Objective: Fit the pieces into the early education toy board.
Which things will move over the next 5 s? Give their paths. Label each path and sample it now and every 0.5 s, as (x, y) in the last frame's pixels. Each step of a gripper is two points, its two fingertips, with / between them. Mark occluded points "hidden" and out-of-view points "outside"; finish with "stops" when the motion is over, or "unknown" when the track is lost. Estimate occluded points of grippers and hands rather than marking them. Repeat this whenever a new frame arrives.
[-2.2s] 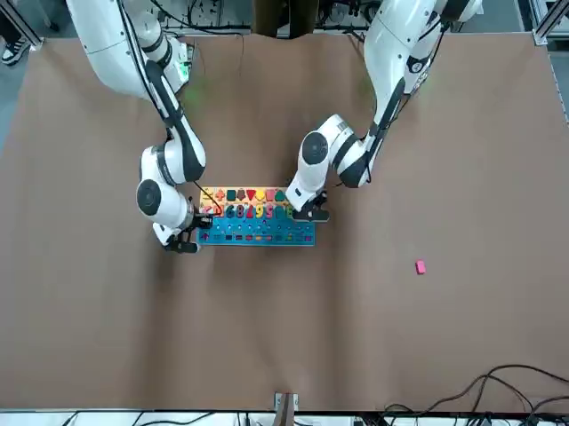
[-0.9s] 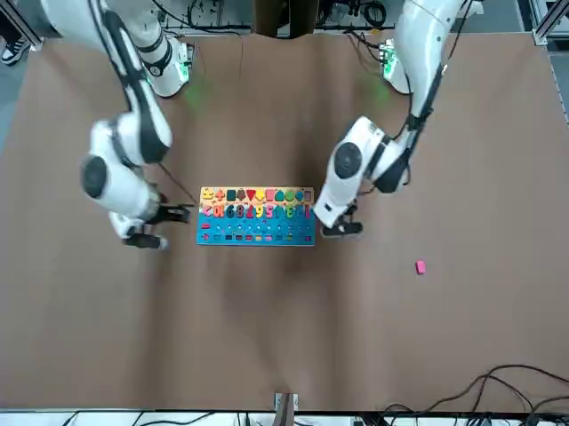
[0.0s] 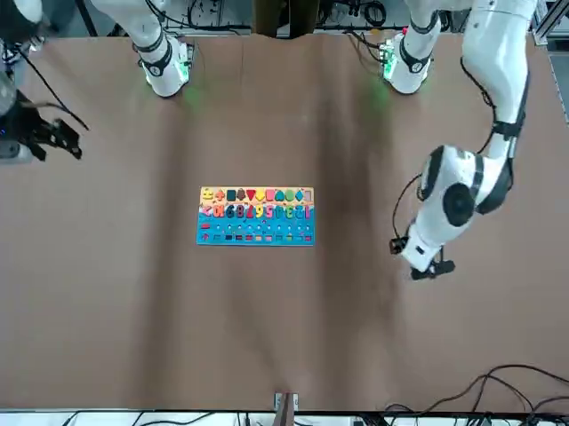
left gripper: (78, 142)/(79, 158) (70, 135)/(72, 149) (65, 136)/(67, 150) (60, 135)/(61, 149) (62, 137)/(64, 151) stops
right gripper: (391, 248)/(402, 251) (414, 262)/(426, 264) (412, 266)/(423, 269) (410, 269)/(421, 272) (411, 267)/(424, 269) (413, 265)/(425, 268) (415, 265)/(425, 267) (416, 265)/(425, 267) (413, 261)/(422, 263) (381, 243)/(389, 245) (333, 215)/(341, 217)

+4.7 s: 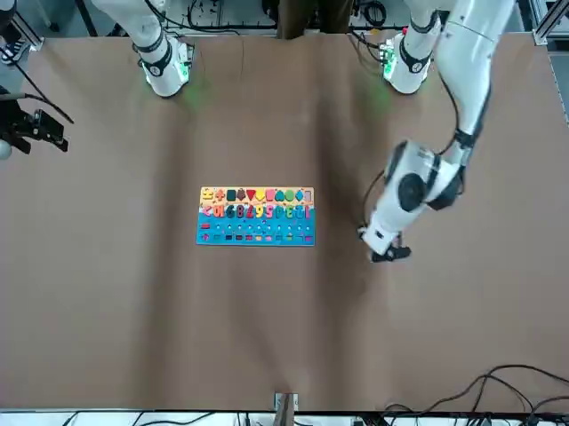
right gripper: (360, 233)/(368, 235) (316, 203)/(324, 205) (300, 189)/(308, 190) (301, 190)/(308, 191) (302, 191)/(309, 192) stops

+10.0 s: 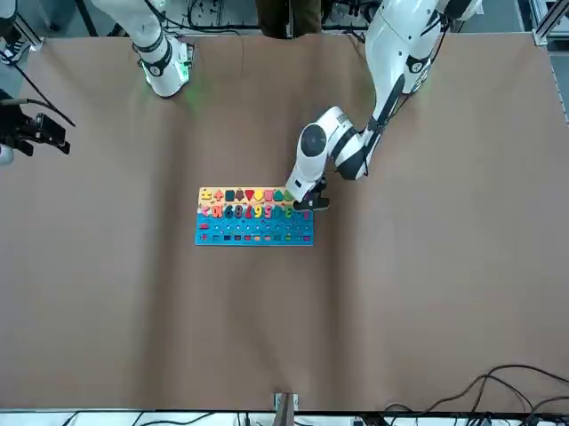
right gripper: (302, 195)/(309, 196) (302, 195)/(309, 196) (302, 195)/(309, 196) (302, 195)/(309, 196) (301, 194)/(311, 195) (300, 193)/(311, 195) (299, 193)/(310, 194) (298, 191)/(308, 193) (327, 192)/(337, 196) (403, 194)/(409, 205) (469, 184)/(471, 200)

